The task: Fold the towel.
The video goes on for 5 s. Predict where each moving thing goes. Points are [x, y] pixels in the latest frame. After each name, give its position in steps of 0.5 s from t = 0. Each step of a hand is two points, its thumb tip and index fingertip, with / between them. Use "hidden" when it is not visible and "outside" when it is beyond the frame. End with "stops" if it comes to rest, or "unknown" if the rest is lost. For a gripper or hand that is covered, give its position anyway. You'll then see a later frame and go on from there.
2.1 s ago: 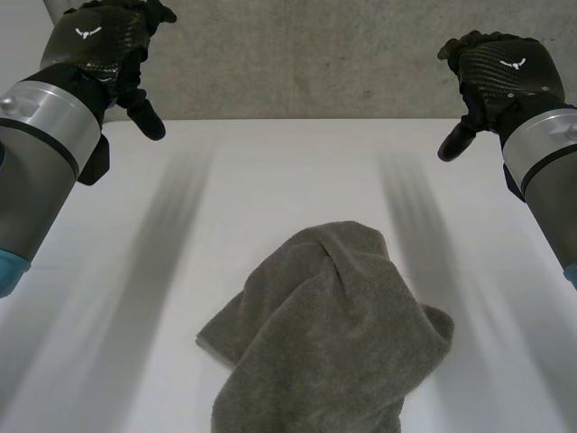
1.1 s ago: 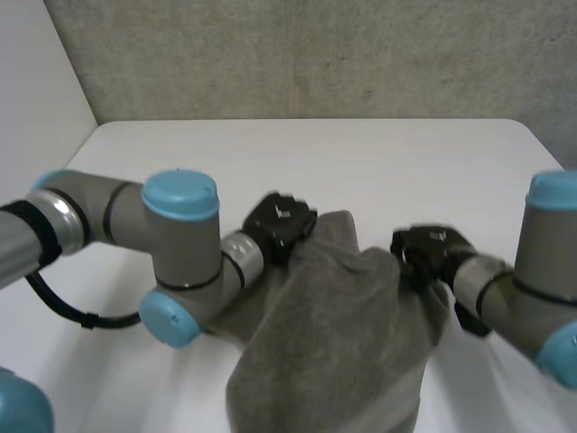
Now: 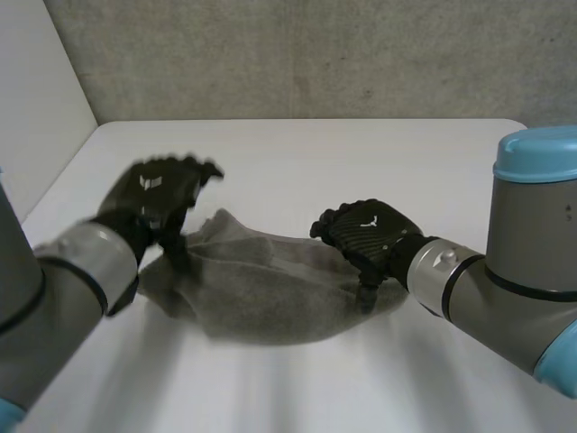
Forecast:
gray towel: [269, 282] [269, 282] [265, 273] [235, 197] [185, 100] [243, 254] [261, 275] [254, 277] [216, 275] stops
left robot hand: [183, 271]/[220, 174] [226, 229]/[267, 178] [239, 240]/[256, 224] [195, 158]/[213, 125] [150, 65]/[165, 39] [222, 177]/[246, 130] [182, 202]/[219, 120] [199, 274]/[238, 230] [96, 271]/[115, 240] [132, 250]/[168, 190] [158, 292]/[200, 253]
right robot hand: [365, 309]/[313, 235] [398, 319]/[357, 244] [400, 307]/[364, 246] [405, 210]/[384, 187] [434, 78]/[411, 41] [389, 227]/[359, 150] [362, 240]/[329, 164] [340, 276]/[309, 209] [336, 284]/[302, 214] [316, 334]/[281, 272] [287, 360]/[258, 308]

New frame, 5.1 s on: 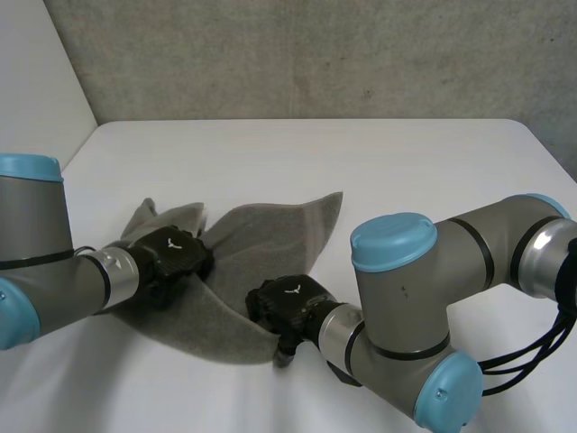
gray towel: [218, 278] [245, 262] [272, 246] [299, 230] [293, 236] [290, 240] [287, 234] [276, 229] [257, 230] [279, 23] [283, 127]
left robot hand: [162, 303]/[206, 272] [176, 286]/[210, 256] [189, 269]/[214, 241] [203, 253]/[218, 226] [159, 264]/[173, 236] [152, 264]/[167, 238] [152, 264]/[166, 239] [153, 221]/[167, 197] [153, 149]/[168, 126] [101, 11]/[117, 0] [140, 121]/[169, 75]
right robot hand: [281, 364]/[253, 314] [312, 333]/[285, 289] [343, 302]/[318, 263] [373, 271]/[350, 238] [417, 267]/[394, 216] [388, 297]/[365, 249] [385, 264]/[367, 228] [412, 191]/[394, 161] [445, 117]/[424, 86] outside outside

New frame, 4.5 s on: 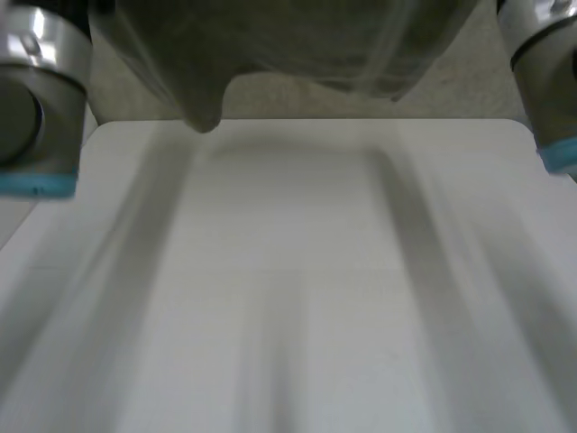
gray towel: [279, 23] [283, 127] [287, 232] [288, 232] [288, 232] [281, 225] [265, 229] [265, 229] [268, 228] [293, 226] [316, 237]
left robot hand: [101, 11]/[117, 0] [140, 121]/[169, 75] [179, 231]/[220, 150] [191, 244]/[221, 188] [204, 258]/[223, 226] [149, 257]/[160, 227] [97, 253]/[109, 207] [112, 274]/[149, 211] [116, 296]/[145, 253] [105, 268]/[130, 238] [109, 254]/[134, 220]
right robot hand: outside outside [450, 279]/[426, 244] [449, 284]/[424, 248] [447, 289]/[422, 253] [451, 287]/[426, 250] [451, 286]/[426, 250] [451, 286]/[426, 250] [454, 282]/[429, 246] [495, 249]/[469, 213] [526, 216]/[499, 182]

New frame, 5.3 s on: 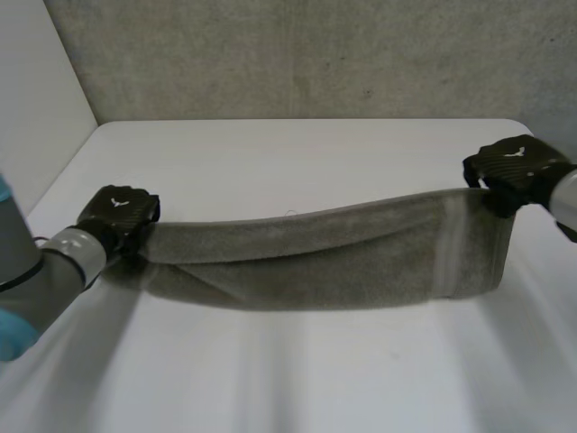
gray towel: [317, 255] [299, 255] [298, 255] [299, 255] [308, 251] [311, 253] [311, 253] [311, 253] [313, 253] [314, 257] [315, 263]
left robot hand: [133, 253]/[154, 221] [151, 244]/[180, 183] [119, 234]/[147, 174] [116, 285]/[145, 234] [111, 281]/[140, 223] [131, 276]/[158, 235] [138, 280]/[165, 238] [126, 274]/[151, 238] [138, 282]/[165, 244] [145, 291]/[175, 251] [139, 295]/[168, 258]
right robot hand: [496, 212]/[472, 183] [453, 221]/[429, 166] [466, 245]/[439, 186] [472, 291]/[446, 246] [508, 258]/[488, 227] [512, 262]/[491, 230] stops

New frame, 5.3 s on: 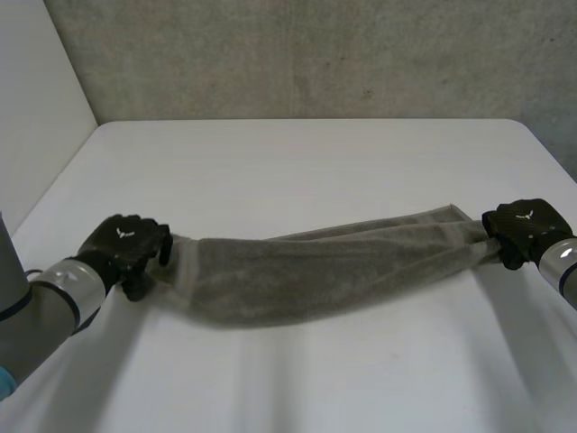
gray towel: [316, 267] [325, 270] [351, 270] [366, 269] [344, 275] [323, 281] [323, 281] [323, 281] [322, 278] [297, 270] [282, 270]
left robot hand: [135, 297]/[164, 262] [168, 294]/[198, 252] [169, 275]/[201, 223] [170, 253]/[202, 190] [206, 257]/[237, 193] [243, 262]/[272, 196] [248, 293]/[276, 230] [250, 305]/[275, 245] [239, 280]/[263, 216] [194, 241]/[215, 165] [188, 240]/[206, 163]
right robot hand: [511, 266]/[490, 235] [528, 255]/[506, 221] [519, 214]/[497, 178] [465, 177]/[440, 131] [419, 218]/[386, 155] [373, 260]/[333, 180] [410, 308]/[373, 234] [436, 334]/[403, 271] [439, 327]/[411, 279] [324, 311]/[298, 275] [267, 304]/[240, 262]

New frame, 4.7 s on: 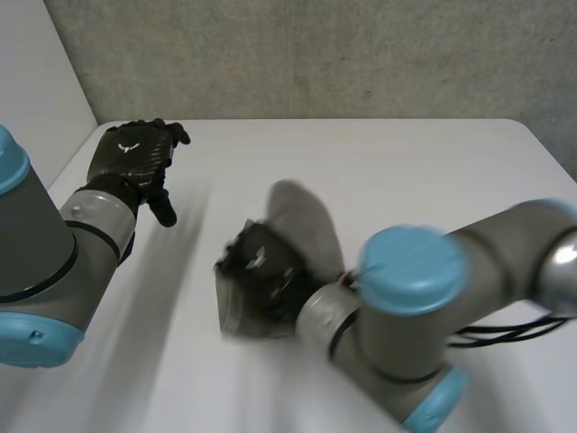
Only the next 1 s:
gray towel: [281, 266] [282, 273] [283, 280]
left robot hand: [169, 223]/[188, 142] [201, 252]/[219, 177] [232, 281]/[250, 213]
right robot hand: [248, 302]/[222, 270] [279, 305]/[252, 256] [311, 307]/[283, 243]

